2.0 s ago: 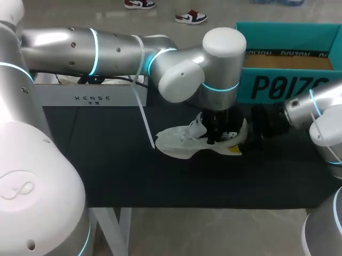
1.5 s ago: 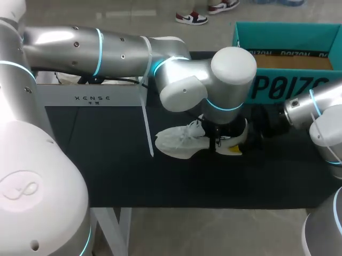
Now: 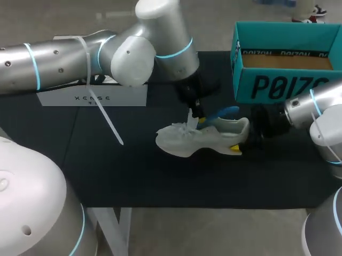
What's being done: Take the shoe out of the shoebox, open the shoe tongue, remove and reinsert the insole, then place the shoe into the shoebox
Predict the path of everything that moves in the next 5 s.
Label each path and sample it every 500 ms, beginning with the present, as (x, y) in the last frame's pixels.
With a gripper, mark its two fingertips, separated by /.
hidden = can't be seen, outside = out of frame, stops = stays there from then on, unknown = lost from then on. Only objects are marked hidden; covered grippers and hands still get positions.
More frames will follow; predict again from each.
blue and black insole: (204, 123) (218, 114) (229, 104) (232, 94) (237, 97) (241, 99) (227, 109) (214, 121) (212, 120) stops
robot's left gripper: (202, 122)/(202, 122) (215, 116)/(215, 116) (231, 99)/(231, 99) (227, 91)/(227, 91) (235, 87)/(235, 87) (234, 91)/(234, 91) (220, 100)/(219, 100) (204, 111)/(203, 112) (201, 111)/(200, 111) stops

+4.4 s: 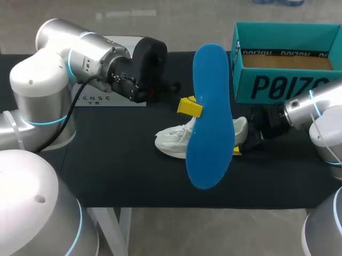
robot's right gripper: (231, 151)/(228, 131) (233, 149)/(231, 130) (231, 138)/(230, 121) (234, 131)/(237, 113) (232, 131)/(233, 110) (235, 127)/(235, 108) (229, 120)/(230, 100) (216, 125)/(217, 106) (212, 135)/(214, 117) (213, 133)/(215, 124) (215, 131)/(215, 130)

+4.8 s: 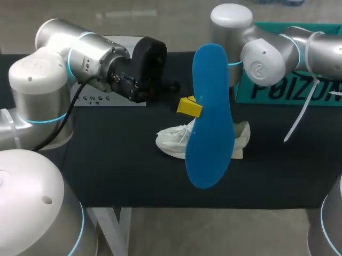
white sneaker: (204, 139) (205, 138) (208, 135) (206, 127) (204, 127) (205, 125) (204, 128) stops
robot's right gripper: (215, 131)/(215, 129) (216, 133)/(217, 132) (224, 129)/(225, 129) (211, 124)/(212, 124) (209, 129)/(210, 129) (210, 124)/(211, 124) (213, 129)/(215, 129) (206, 117)/(225, 119) (213, 111)/(236, 115) (221, 74)/(240, 90) (251, 54)/(257, 78)

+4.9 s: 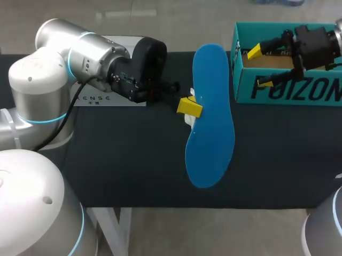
blue and black insole: (211, 119) (211, 119) (209, 110) (206, 94) (210, 86) (214, 80) (215, 80) (217, 82) (222, 85) (229, 84) (232, 84)
robot's left gripper: (200, 111)/(200, 111) (200, 111)/(200, 111) (200, 111)/(200, 111) (196, 95)/(195, 95) (199, 88)/(199, 89) (207, 80)/(206, 80) (209, 75)/(208, 76) (208, 81)/(207, 82) (212, 86)/(212, 86) (221, 88)/(221, 88) (226, 85)/(226, 85)
robot's right gripper: (247, 59)/(257, 82) (253, 46)/(256, 71) (255, 44)/(255, 69) (256, 45)/(256, 70) (256, 45)/(256, 70) (256, 45)/(256, 70) (256, 45)/(256, 70) (255, 45)/(252, 70) (247, 46)/(245, 70) (239, 58)/(240, 75) (237, 69)/(237, 70)

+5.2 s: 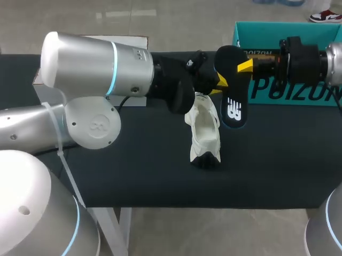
blue and black insole: (233, 85) (230, 92) (224, 98) (221, 101) (220, 97) (218, 97) (218, 96) (218, 95) (219, 95) (220, 95) (224, 82)
robot's left gripper: (225, 84)/(223, 87) (212, 60)/(193, 77) (218, 55)/(189, 73) (224, 48)/(190, 60) (229, 40)/(195, 48) (234, 37)/(200, 41) (240, 37)/(205, 38) (241, 35)/(206, 38) (231, 26)/(197, 36) (212, 31)/(183, 47) (217, 32)/(192, 54)
robot's right gripper: (238, 70)/(238, 71) (234, 79)/(234, 80) (227, 84)/(227, 85) (224, 86)/(225, 87) (225, 78)/(225, 79) (223, 81)/(223, 83) (223, 81)/(223, 82) (222, 80)/(222, 81) (223, 79)/(223, 81) (224, 80)/(224, 81) (232, 66)/(232, 68)

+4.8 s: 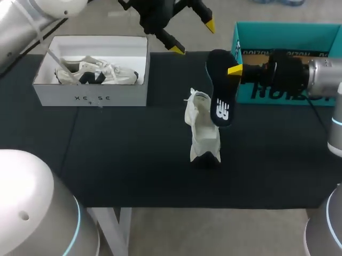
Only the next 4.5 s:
blue and black insole: (223, 86) (226, 75) (223, 73) (220, 78) (223, 80) (223, 81) (222, 81) (209, 86) (201, 91) (198, 92)
robot's left gripper: (212, 33)/(185, 51) (214, 31)/(194, 57) (213, 44)/(201, 68) (224, 43)/(217, 65) (222, 60)/(219, 71) (221, 66)/(221, 67) (222, 64)/(222, 65) (207, 72)/(207, 73) (196, 78)/(195, 79) (193, 76)/(193, 77)
robot's right gripper: (228, 72)/(227, 73) (232, 60)/(232, 61) (229, 57)/(229, 58) (225, 63)/(224, 64) (228, 64)/(228, 65) (228, 64)/(228, 65) (237, 65)/(237, 78) (269, 71)/(280, 88) (294, 76)/(308, 96) (292, 71)/(309, 86)

